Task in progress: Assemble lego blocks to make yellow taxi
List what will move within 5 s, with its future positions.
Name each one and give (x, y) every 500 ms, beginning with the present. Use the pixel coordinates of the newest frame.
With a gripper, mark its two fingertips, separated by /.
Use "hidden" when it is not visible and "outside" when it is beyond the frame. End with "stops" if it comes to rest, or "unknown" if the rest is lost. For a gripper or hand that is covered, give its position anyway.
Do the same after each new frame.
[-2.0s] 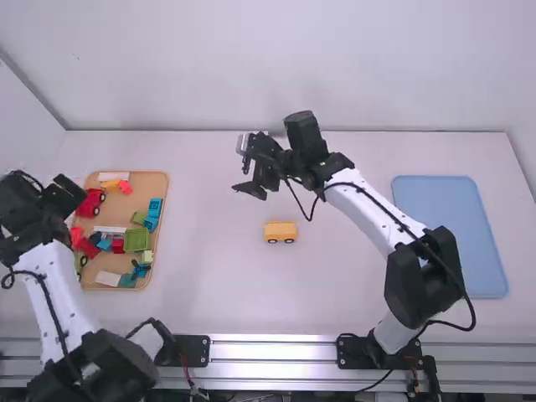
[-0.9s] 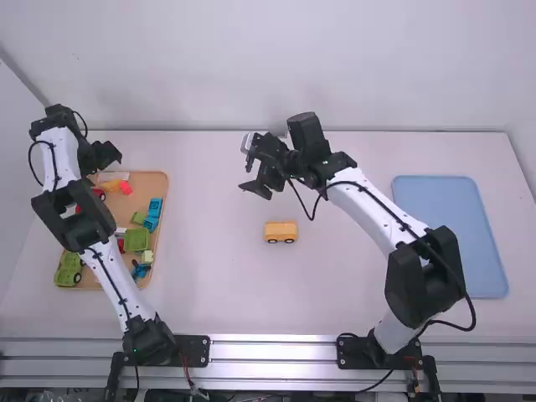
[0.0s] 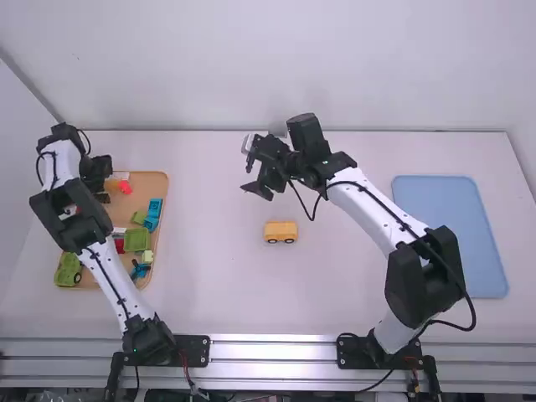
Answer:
yellow taxi roof block: (111, 184) (111, 185) (111, 188) (111, 190) (111, 192) (111, 194) hidden hidden hidden hidden (224, 172)
robot's left gripper: (108, 202)/(110, 174) (113, 197)/(116, 175) (110, 206)/(116, 186) (109, 209)/(115, 193) (109, 209)/(114, 198) (110, 209)/(114, 199) (112, 206)/(115, 200) (112, 207)/(114, 203) (91, 168)/(95, 163) (178, 148)/(184, 146) (226, 175)/(231, 178)
robot's right gripper: (243, 185)/(253, 151) (245, 185)/(256, 151) (245, 186)/(255, 151) (246, 186)/(255, 151) (246, 186)/(255, 151) (246, 186)/(255, 151) (246, 186)/(255, 151) (246, 186)/(256, 151) (255, 162)/(272, 132) (265, 148)/(285, 126) (264, 169)/(276, 144)

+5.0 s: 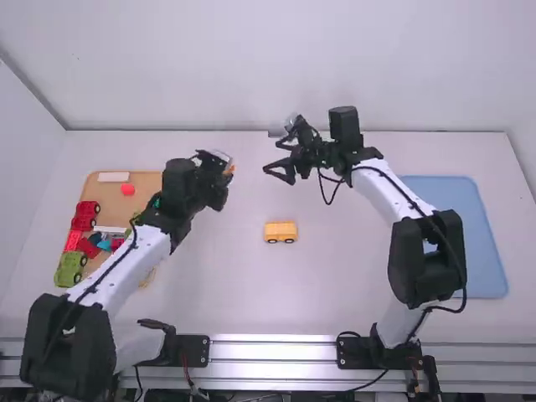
yellow taxi roof block: (224, 172) (244, 180) (256, 181) (260, 179) (259, 178) (263, 183) (265, 184) (268, 186) (276, 190) (274, 196) (270, 200)
robot's left gripper: (226, 175)/(231, 178) (248, 181)/(253, 185) (254, 181)/(259, 185) (261, 177)/(266, 181) (257, 177)/(263, 181) (264, 183)/(269, 187) (264, 182)/(269, 186) (254, 171)/(282, 192) (258, 176)/(273, 204) (275, 189)/(277, 222) (276, 198)/(276, 209)
robot's right gripper: (264, 169)/(276, 144) (268, 183)/(281, 158) (269, 191)/(278, 168) (263, 186)/(274, 169) (260, 185)/(272, 166) (264, 184)/(275, 168) (260, 181)/(266, 173) (265, 177)/(270, 170) (277, 183)/(277, 174) (276, 195)/(274, 184) (269, 200)/(267, 190)

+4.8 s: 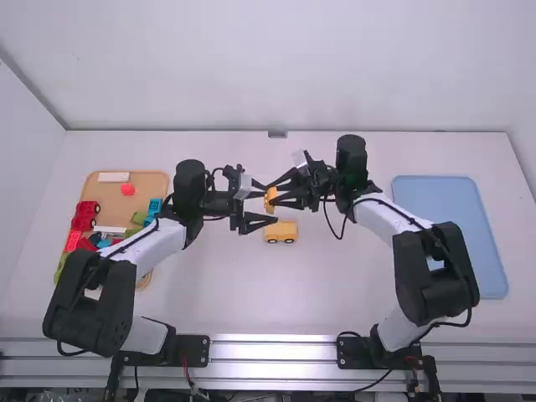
yellow taxi roof block: (270, 200) (271, 199) (270, 195) (264, 192) (252, 199) (249, 214) (246, 230) (245, 237) stops
robot's left gripper: (276, 193)/(277, 218) (275, 198)/(276, 207) (275, 193)/(277, 202) (273, 191)/(276, 199) (239, 205)/(245, 211) (239, 226)/(241, 235) (241, 234)/(241, 242) (245, 230)/(240, 260) (233, 207)/(234, 237) (238, 211)/(241, 243) (240, 223)/(246, 252)
robot's right gripper: (270, 199)/(267, 189) (270, 201)/(267, 188) (268, 193)/(267, 183) (272, 199)/(270, 165) (294, 171)/(318, 157) (299, 166)/(330, 151) (302, 165)/(334, 151) stops

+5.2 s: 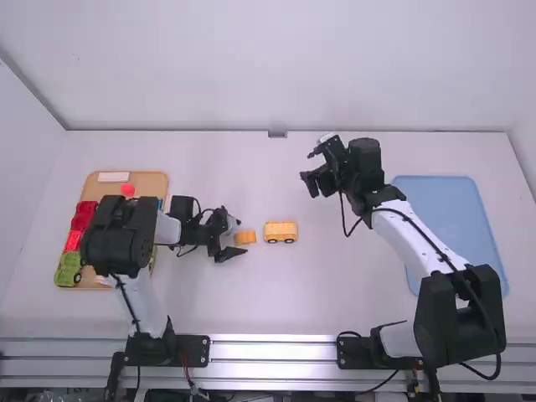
yellow taxi roof block: (245, 237) (245, 237) (245, 237) (247, 238) (247, 231) (247, 224) (250, 221) (255, 222) (260, 225) (265, 227) (270, 220)
robot's left gripper: (241, 223)/(246, 251) (242, 231)/(244, 244) (242, 230)/(244, 244) (246, 236)/(247, 243) (244, 231)/(245, 240) (245, 220)/(247, 229) (248, 217)/(250, 226) (254, 220)/(255, 229) (254, 219)/(255, 229) (263, 224)/(264, 233) (269, 217)/(269, 226)
robot's right gripper: (302, 173)/(330, 154) (299, 179)/(324, 156) (297, 180)/(321, 157) (298, 180)/(321, 158) (305, 182)/(330, 160) (297, 210)/(309, 182) (292, 241)/(293, 210) (280, 239)/(281, 208) (281, 248)/(283, 218) (280, 246)/(281, 220) (281, 241)/(281, 223)

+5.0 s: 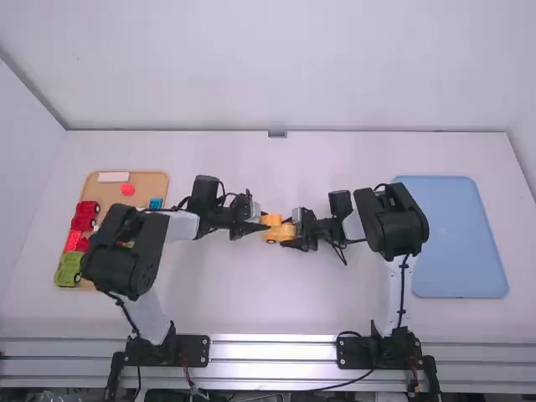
yellow taxi roof block: (270, 220) (272, 226) (278, 229) (278, 224) (280, 227) (281, 226) (280, 225) stops
robot's left gripper: (269, 217)/(269, 226) (272, 223)/(272, 232) (278, 227)/(278, 235) (276, 221)/(277, 229) (278, 224)/(278, 233) (279, 222)/(280, 231) (277, 221)/(277, 230) (276, 223)/(276, 231) (276, 222)/(276, 231) (272, 220)/(272, 228) (276, 221)/(276, 229)

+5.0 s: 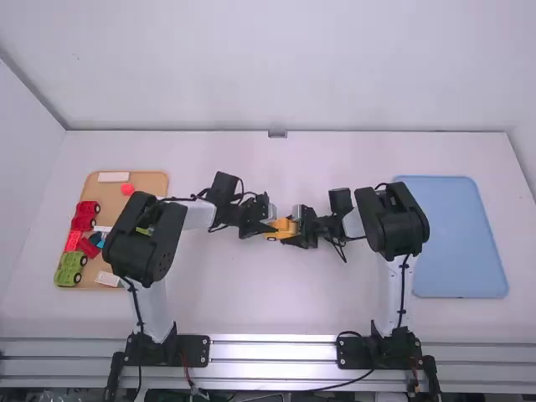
yellow taxi roof block: (277, 224) (280, 226) (282, 227) (283, 227) (283, 227) (282, 227) (289, 221) (338, 199) (410, 188) (440, 200) (438, 208)
yellow wheeled car base: (281, 230) (281, 231) (282, 231) (282, 231) (282, 231) (281, 232) (290, 226) (339, 205) (410, 194) (437, 207) (436, 214)
robot's left gripper: (276, 221)/(276, 229) (279, 223)/(279, 231) (279, 223)/(279, 232) (280, 224)/(280, 233) (280, 223)/(280, 232) (276, 222)/(276, 234) (259, 203)/(260, 234) (220, 182)/(229, 212) (195, 165)/(220, 184) (173, 182)/(204, 184) (162, 171)/(198, 172)
robot's right gripper: (281, 239)/(282, 222) (282, 239)/(282, 222) (282, 239)/(282, 222) (282, 239)/(282, 222) (282, 240)/(282, 222) (281, 240)/(281, 223) (282, 240)/(283, 223) (330, 210)/(339, 193) (413, 194)/(433, 188) (429, 210)/(455, 214) (421, 207)/(457, 212)

